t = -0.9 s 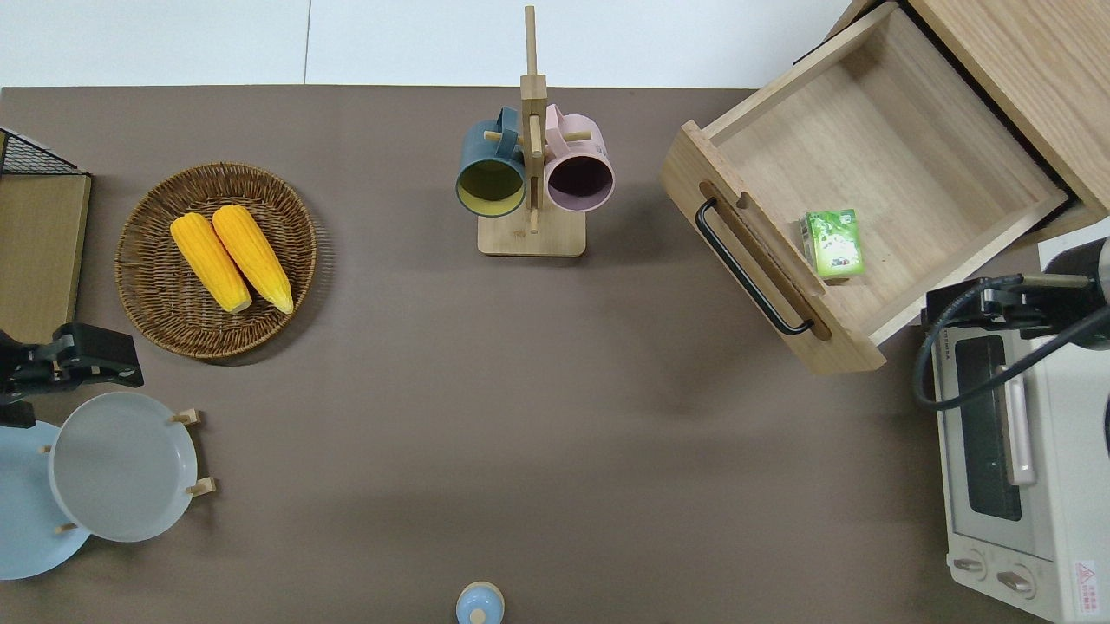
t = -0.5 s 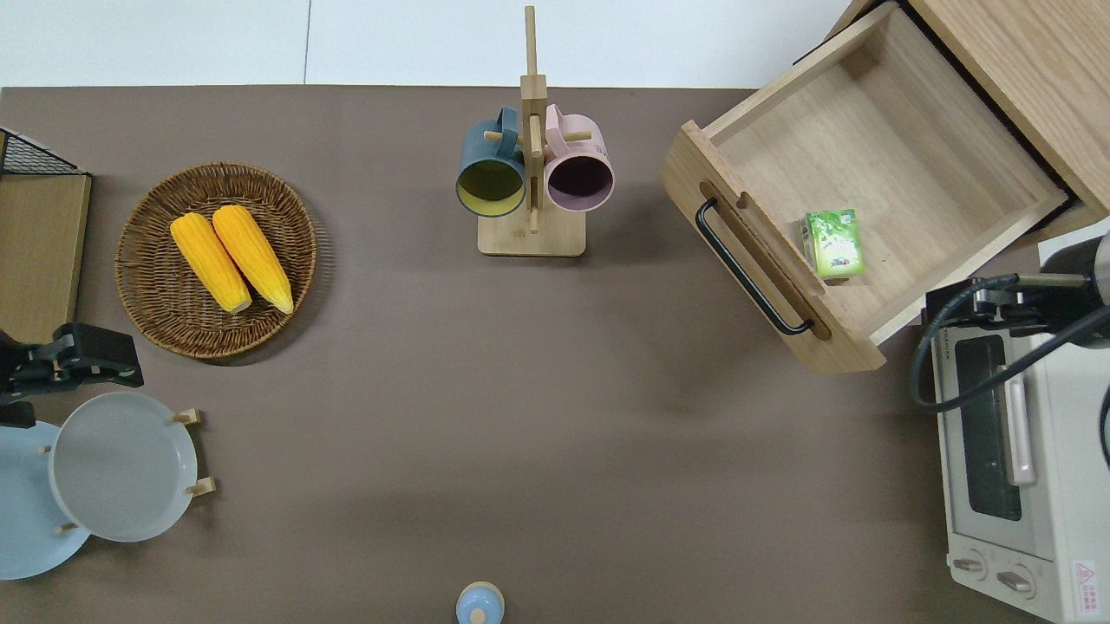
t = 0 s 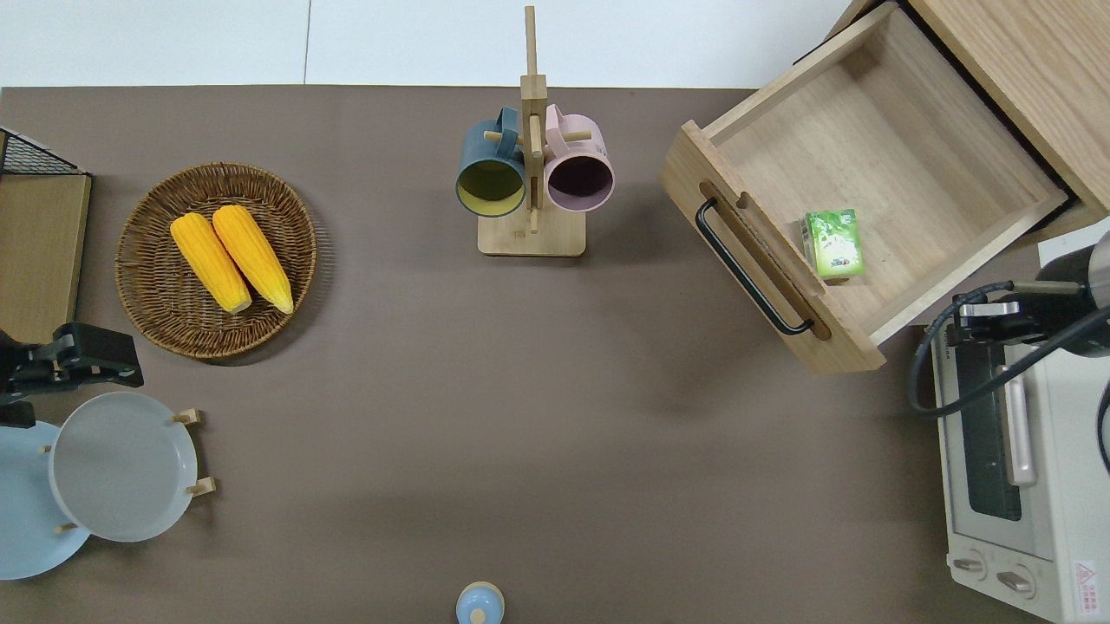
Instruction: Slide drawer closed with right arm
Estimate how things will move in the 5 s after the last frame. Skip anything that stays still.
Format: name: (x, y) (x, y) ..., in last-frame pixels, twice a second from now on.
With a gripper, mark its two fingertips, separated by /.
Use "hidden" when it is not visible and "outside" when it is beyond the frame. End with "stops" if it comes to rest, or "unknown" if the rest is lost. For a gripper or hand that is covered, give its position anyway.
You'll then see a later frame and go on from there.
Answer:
wooden drawer with black handle: (871, 185) (871, 185) (871, 185) (871, 185) (871, 185) (871, 185) (871, 185) (871, 185) (871, 185) (890, 171) (946, 132)
robot's right gripper: (973, 339)/(956, 338) (912, 374)/(912, 373) (837, 394)/(836, 394) (732, 415)/(731, 415) (685, 409)/(684, 408) (671, 395)/(670, 394) (695, 357)/(695, 356) (686, 330)/(685, 329) (702, 302)/(702, 301) (720, 283)/(720, 283) (778, 239)/(777, 239)

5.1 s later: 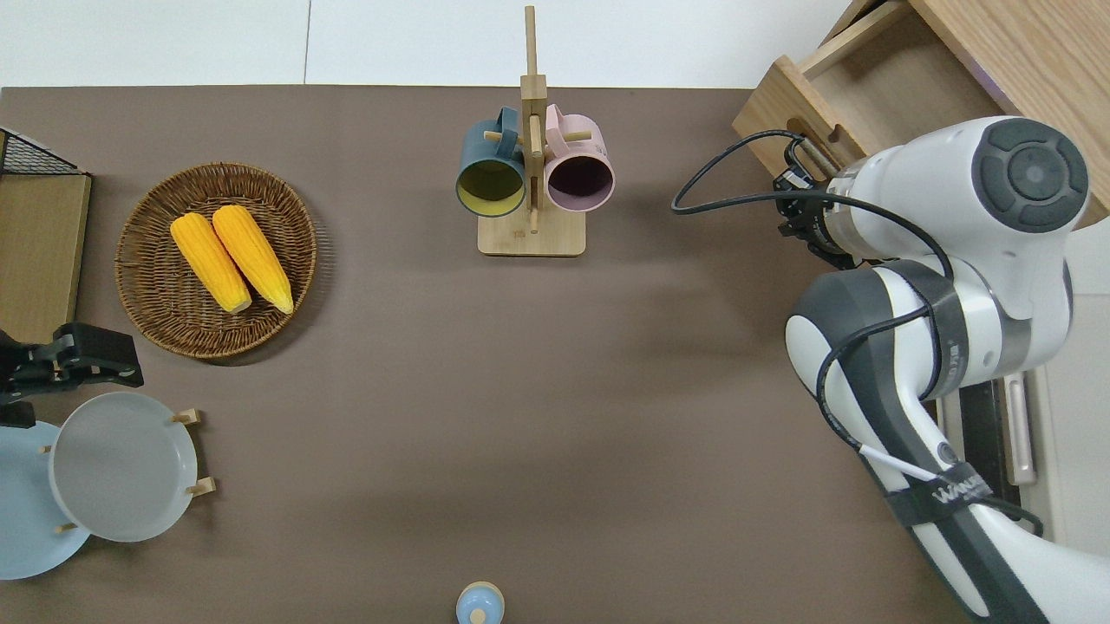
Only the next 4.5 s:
wooden drawer with black handle: (963, 120) (1007, 89) (1044, 61) (1053, 55) (1057, 51) stops
robot's right gripper: (791, 226)/(790, 225) (836, 199)/(836, 198) (893, 175)/(893, 175) (908, 168)/(907, 168) (909, 168)/(909, 168) (899, 181)/(895, 177) (853, 225)/(832, 212) (904, 262)/(825, 240) (970, 298)/(875, 291) (996, 309)/(896, 307)

